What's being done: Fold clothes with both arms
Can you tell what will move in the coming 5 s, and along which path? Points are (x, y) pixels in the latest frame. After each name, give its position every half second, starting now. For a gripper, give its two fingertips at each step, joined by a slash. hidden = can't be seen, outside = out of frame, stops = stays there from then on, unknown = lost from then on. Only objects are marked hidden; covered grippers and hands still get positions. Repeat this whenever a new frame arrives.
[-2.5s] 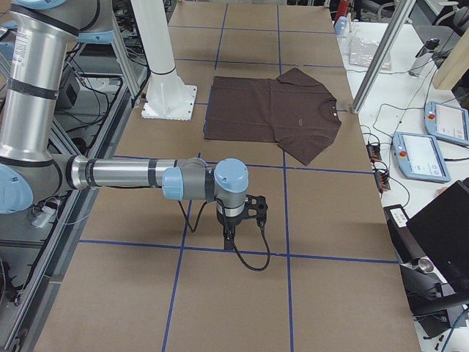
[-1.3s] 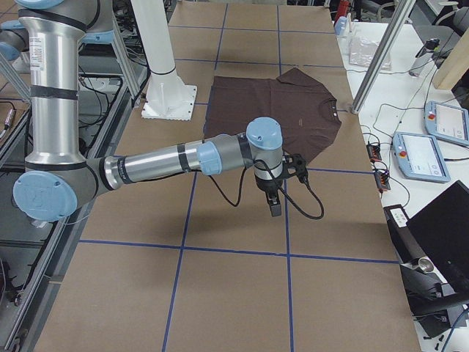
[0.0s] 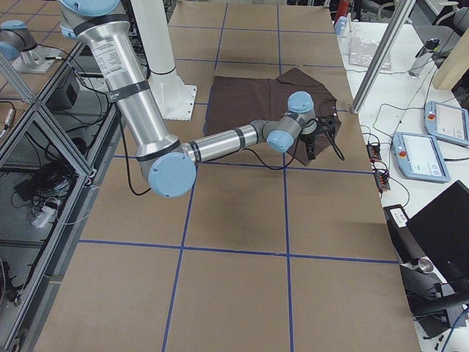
robot's right gripper: (311, 142)/(313, 159) (306, 149)/(306, 159) (304, 154)/(304, 163) (304, 155)/(305, 164) (305, 157)/(306, 166) (305, 158)/(306, 166) (306, 162)/(306, 163) (310, 149)/(310, 149) (308, 126)/(308, 126) (304, 122)/(304, 122) (308, 116)/(308, 122)

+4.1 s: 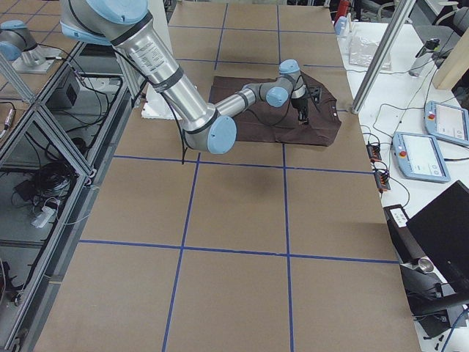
robot's left gripper: outside outside outside (291, 3)/(285, 9) (295, 32)/(293, 37) (297, 57)/(297, 60) (297, 64)/(297, 68) (296, 67)/(296, 71) (295, 68)/(295, 72) stops
robot's right gripper: (307, 124)/(307, 124) (304, 122)/(304, 122) (310, 114)/(309, 121) (319, 112)/(322, 126) (322, 140)/(329, 159) (320, 156)/(329, 177) (319, 159)/(328, 179) stops

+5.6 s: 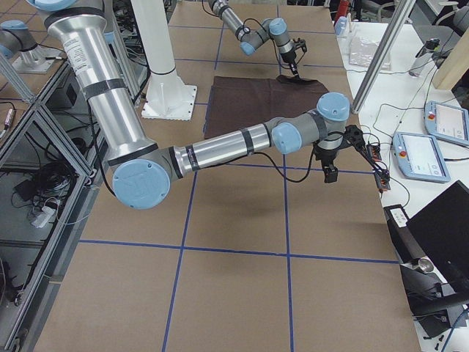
robot's left gripper: (297, 78)/(297, 79) (296, 84)/(296, 85) (295, 80)/(295, 86) (282, 73)/(280, 80) (254, 74)/(252, 80) (228, 73)/(227, 78) (217, 77)/(217, 81) stops
robot's right gripper: (318, 160)/(327, 181) (318, 160)/(327, 180) (315, 150)/(321, 171) (286, 129)/(285, 147) (246, 114)/(240, 130) (221, 113)/(214, 127) (217, 112)/(209, 126) stops

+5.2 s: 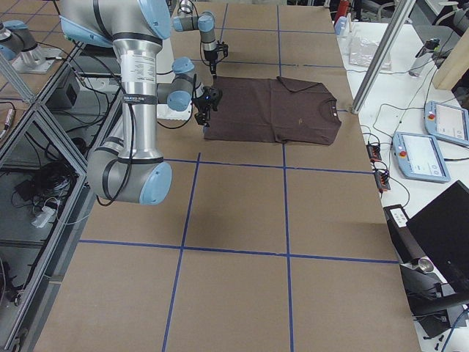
robot's right gripper: (216, 112)/(208, 126) (216, 112)/(208, 126) (216, 112)/(208, 126) (216, 112)/(208, 126) (216, 112)/(208, 126) (216, 112)/(208, 126) (215, 114)/(208, 128) (207, 126)/(203, 134) (205, 131)/(201, 139) stops

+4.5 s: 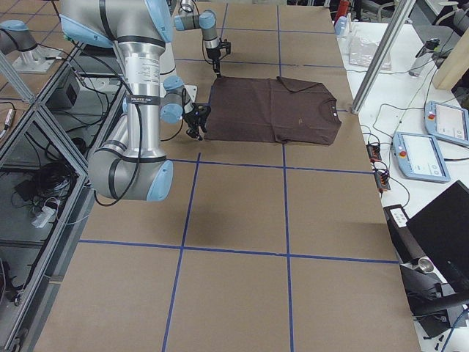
dark brown T-shirt: (271, 111) (271, 111) (271, 111) (272, 111) (269, 109) (262, 106) (255, 102) (260, 104) (265, 106) (267, 107) (270, 109)
robot's left gripper: (219, 79)/(219, 79) (220, 78)/(220, 78) (220, 78)/(220, 78) (221, 77)/(221, 78) (221, 77)/(221, 77) (216, 60)/(216, 60) (209, 36)/(209, 36) (235, 41)/(235, 41) (266, 49)/(266, 49) (284, 65)/(284, 65) (290, 74)/(290, 74)
robot's right gripper: (205, 133)/(201, 140) (206, 135)/(203, 141) (207, 136)/(204, 141) (208, 135)/(207, 136) (210, 135)/(210, 135) (208, 115)/(208, 115) (200, 90)/(200, 90) (223, 91)/(223, 91) (263, 104)/(262, 105) (289, 123)/(289, 124) (296, 134)/(296, 134)

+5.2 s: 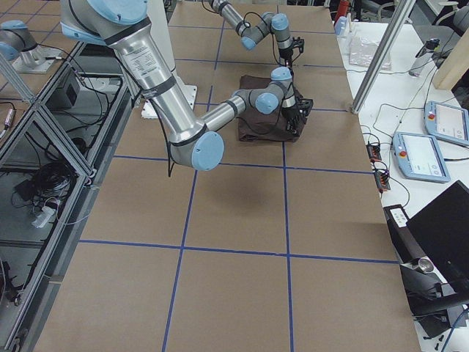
dark brown T-shirt: (271, 109) (271, 110) (271, 110) (271, 110) (271, 110) (271, 110) (273, 107) (277, 102) (293, 97) (300, 96) (300, 96)
robot's left gripper: (291, 75)/(291, 75) (291, 71)/(289, 77) (272, 61)/(269, 68) (253, 72)/(252, 75) (245, 77)/(245, 80) (244, 79)/(244, 81) (246, 78)/(246, 78) (271, 69)/(271, 69) (306, 68)/(306, 68) (318, 67)/(318, 68) (313, 61)/(311, 68)
robot's right gripper: (296, 135)/(296, 136) (297, 130)/(295, 138) (299, 122)/(297, 135) (300, 122)/(297, 135) (299, 123)/(297, 136) (299, 123)/(297, 137) (299, 123)/(297, 137) (299, 122)/(296, 135) (299, 120)/(296, 134) (298, 118)/(295, 131) (296, 110)/(292, 123)

